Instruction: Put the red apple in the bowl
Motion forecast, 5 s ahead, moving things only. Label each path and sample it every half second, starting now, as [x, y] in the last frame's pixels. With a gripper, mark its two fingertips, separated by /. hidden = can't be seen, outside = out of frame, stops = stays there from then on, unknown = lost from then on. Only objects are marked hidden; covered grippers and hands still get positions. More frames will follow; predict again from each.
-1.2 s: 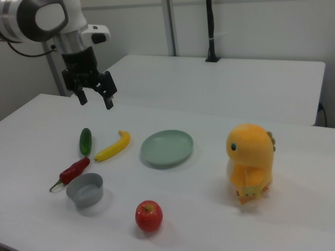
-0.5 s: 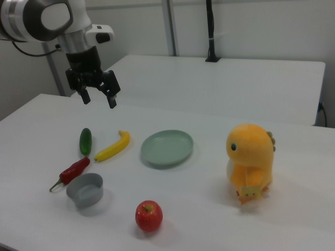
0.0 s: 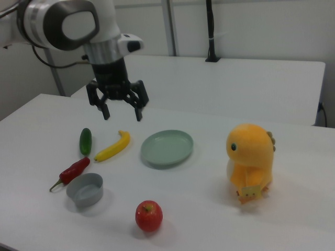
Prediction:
red apple: [149, 216] [149, 216] [149, 216] [149, 216] [144, 204] [134, 178] [123, 152] [110, 142] [95, 152] [80, 162] [75, 170]
gripper: [139, 120]/[110, 119] [156, 157]/[124, 156] [166, 197]/[135, 197] [166, 217]/[137, 218] [167, 223]/[139, 225] [165, 223]/[142, 225] [155, 191]/[131, 192] [114, 132]/[89, 132] [86, 132]/[63, 132] [86, 164]/[65, 163] [91, 183]/[72, 182]

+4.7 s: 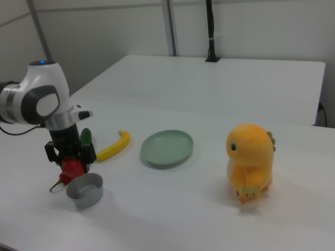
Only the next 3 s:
red apple: [73, 166] [76, 173] [79, 180] [82, 188] stops
gripper: [87, 172]/[67, 172] [93, 187]/[74, 186] [96, 186]/[72, 185] [93, 156]/[69, 153] [90, 102]/[66, 99] [105, 99]/[81, 94] [119, 100]/[94, 95]

